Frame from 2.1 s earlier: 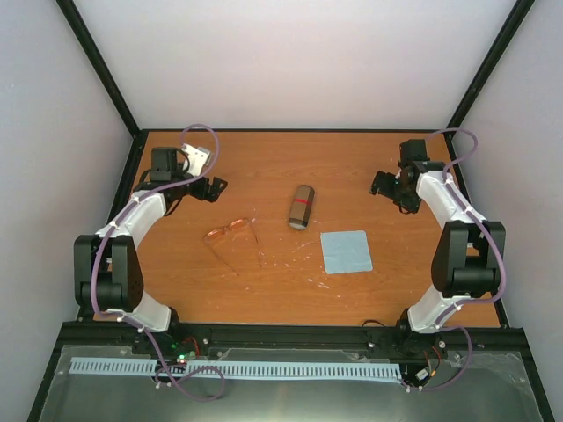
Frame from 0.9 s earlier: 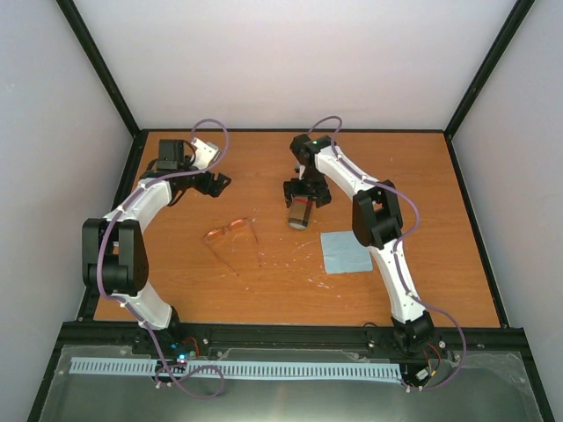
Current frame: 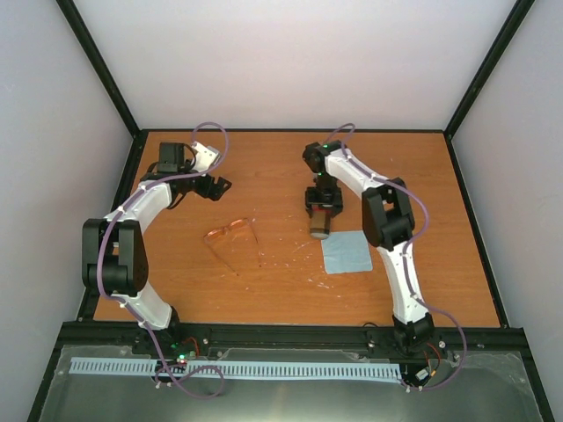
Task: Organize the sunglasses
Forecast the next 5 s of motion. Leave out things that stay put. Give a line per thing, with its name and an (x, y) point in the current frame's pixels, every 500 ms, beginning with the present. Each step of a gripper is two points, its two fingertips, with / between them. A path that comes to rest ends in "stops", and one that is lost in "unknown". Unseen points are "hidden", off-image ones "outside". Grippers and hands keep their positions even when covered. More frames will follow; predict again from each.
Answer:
brown plaid glasses case: (321, 216) (358, 216) (347, 200) (347, 201) (347, 201) (347, 199) (347, 195) (347, 196) (349, 196) (344, 194) (338, 192)
robot's right gripper: (312, 217)/(332, 217) (352, 211)/(366, 223) (339, 188)/(354, 211) (359, 191)/(371, 196) (346, 229)/(346, 229) (338, 214)/(339, 214) (325, 194)/(338, 192) (332, 198)/(352, 198) (345, 220)/(355, 220) (359, 209)/(370, 210) (348, 201)/(367, 205)

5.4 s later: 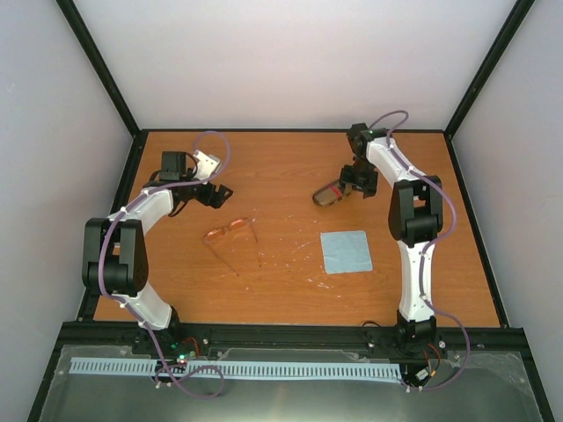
brown plaid glasses case: (333, 191) (335, 191) (335, 191) (335, 191) (335, 189) (335, 190) (310, 180) (278, 168) (270, 169) (262, 171) (261, 173)
robot's left gripper: (211, 180)/(232, 193) (210, 181)/(231, 193) (200, 176)/(222, 189) (195, 177)/(217, 189) (192, 179)/(214, 190) (194, 179)/(216, 189) (203, 169)/(223, 178) (241, 169)/(255, 181) (243, 169)/(255, 179) (245, 163)/(255, 174) (244, 162)/(255, 173)
robot's right gripper: (344, 193)/(363, 198) (322, 185)/(343, 194) (318, 186)/(337, 200) (324, 183)/(339, 201) (328, 181)/(341, 199) (331, 186)/(342, 199) (316, 179)/(329, 191) (258, 161)/(265, 171) (257, 159)/(261, 168) (255, 165)/(260, 173) (253, 167)/(258, 175)

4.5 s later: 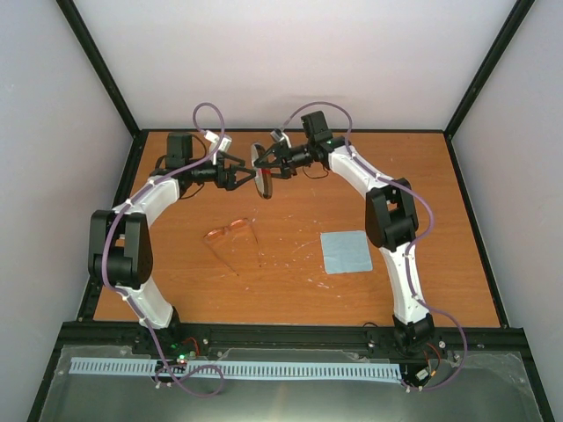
brown plaid glasses case: (262, 171) (261, 173) (260, 175) (260, 174) (258, 170) (256, 156) (254, 141) (252, 143) stops
robot's left gripper: (245, 164)/(255, 174) (244, 162)/(255, 173) (243, 161)/(255, 175) (244, 161)/(255, 176) (245, 158)/(254, 173) (254, 166)/(253, 174) (256, 168)/(252, 173) (255, 161)/(250, 166) (258, 158)/(252, 163) stops
robot's right gripper: (255, 165)/(260, 173) (253, 167)/(258, 175) (253, 168)/(259, 177) (255, 167)/(261, 176) (252, 162)/(257, 171) (253, 147)/(254, 153) (251, 136)/(251, 140) (250, 141)/(251, 145) (245, 145)/(247, 149) (243, 141)/(245, 145) (249, 143)/(250, 146)

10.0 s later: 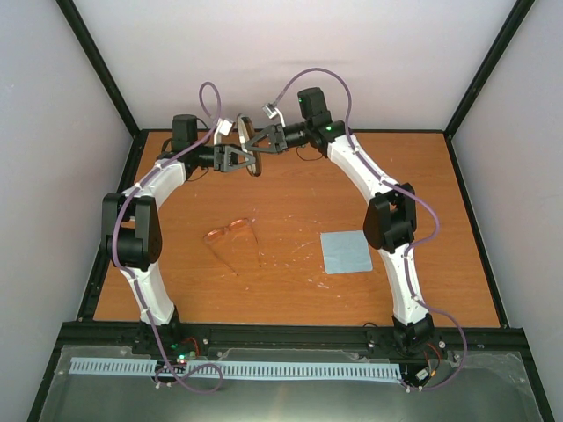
brown plaid glasses case: (249, 145) (252, 144) (255, 143) (258, 146) (263, 153) (269, 153) (265, 153) (264, 151) (266, 153) (270, 158) (272, 163)
robot's left gripper: (259, 159)/(256, 161) (256, 159)/(251, 163) (255, 150)/(254, 155) (251, 153)/(251, 157) (245, 156)/(249, 159) (242, 158)/(244, 159) (265, 157)/(263, 162) (263, 159)/(264, 165) (258, 158)/(257, 162) (259, 164)/(260, 167) (257, 167)/(261, 171)
robot's right gripper: (246, 147)/(249, 148) (250, 146)/(253, 148) (251, 145)/(254, 147) (253, 147)/(257, 149) (261, 155)/(266, 158) (265, 155)/(271, 157) (258, 153)/(265, 156) (258, 153)/(265, 155) (261, 150)/(268, 152) (266, 158)/(274, 160) (269, 164)/(278, 166)

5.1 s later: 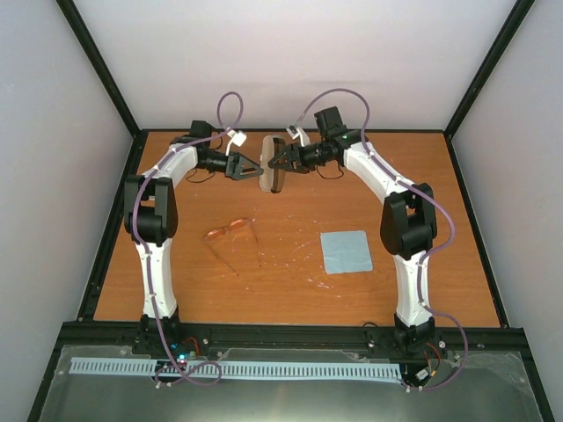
brown plaid glasses case: (273, 164) (273, 168) (272, 171) (288, 198) (293, 197) (298, 200) (299, 200) (291, 198) (290, 195) hidden (300, 179)
robot's left gripper: (256, 167)/(261, 172) (254, 170)/(260, 175) (252, 172)/(259, 177) (235, 163)/(246, 170) (236, 169)/(247, 174) (237, 169)/(247, 174) (237, 172)/(247, 177) (237, 176)/(247, 180) (237, 176)/(247, 180) (237, 174)/(247, 178) (228, 157)/(240, 162)
robot's right gripper: (270, 166)/(278, 168) (271, 169)/(280, 172) (271, 173)/(280, 176) (286, 195)/(296, 202) (291, 194)/(301, 202) (294, 196)/(309, 205) (302, 195)/(312, 198) (302, 195)/(305, 195) (301, 190)/(302, 190) (301, 172)/(302, 172) (302, 170)/(302, 169)

